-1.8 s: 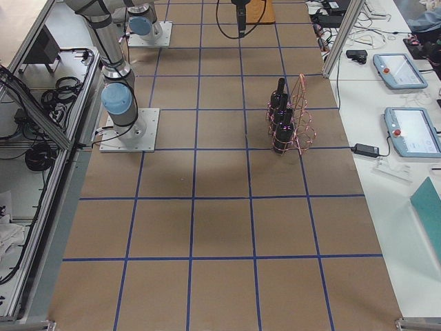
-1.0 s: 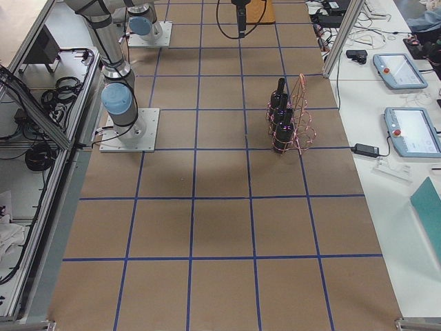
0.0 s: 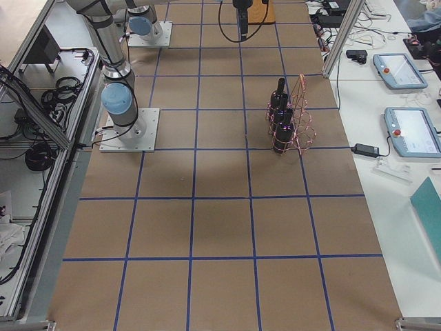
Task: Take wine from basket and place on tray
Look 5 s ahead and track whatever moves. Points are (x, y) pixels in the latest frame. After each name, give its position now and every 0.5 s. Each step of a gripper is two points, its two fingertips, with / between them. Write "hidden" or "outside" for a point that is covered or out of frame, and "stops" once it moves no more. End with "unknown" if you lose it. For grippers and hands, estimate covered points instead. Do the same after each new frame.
dark wine bottle: (281, 119) (281, 119) (281, 119) (281, 119) (281, 119) (282, 116) (282, 112) (283, 108) (274, 96) (260, 80) (251, 66)
robot's right gripper: (242, 28)/(244, 40) (251, 37)/(251, 50) (270, 63)/(271, 78) (277, 81)/(280, 96) (279, 88)/(283, 103) (280, 93)/(282, 103) (283, 98)/(284, 104) (285, 92)/(286, 98) (279, 72)/(280, 77) (260, 54)/(260, 60) (250, 43)/(250, 48)

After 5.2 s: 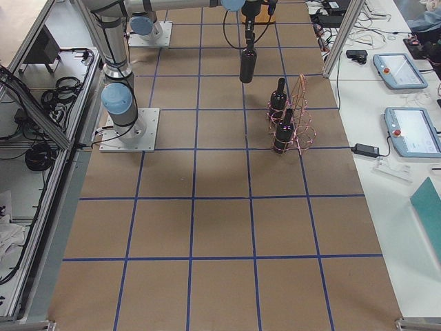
dark wine bottle: (248, 61) (239, 52) (230, 43) (228, 42) (228, 41) (228, 41) (229, 42) stops
robot's right gripper: (249, 38)/(248, 43) (239, 27)/(238, 31) (230, 22)/(228, 26) (228, 22)/(227, 26) (228, 21)/(227, 25) (228, 21)/(226, 25) (228, 22)/(227, 26) (229, 23)/(227, 26) (230, 20)/(228, 27) (236, 9)/(232, 20) (244, 12)/(241, 24)

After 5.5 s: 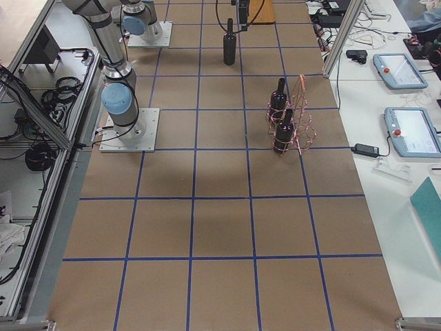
dark wine bottle: (229, 45) (229, 45) (229, 45) (230, 45) (231, 44) (239, 31) (249, 13) (253, 7) (257, 3) (260, 0) (260, 1)
robot's left gripper: outside/(233, 6) (230, 13)/(229, 22) (229, 19)/(228, 28) (229, 22)/(228, 30) (229, 25)/(229, 28) (234, 15)/(234, 19) outside outside outside outside outside
robot's right gripper: (246, 17)/(244, 31) (250, 15)/(248, 29) (248, 20)/(247, 34) (242, 18)/(241, 31) (239, 19)/(238, 32) stops

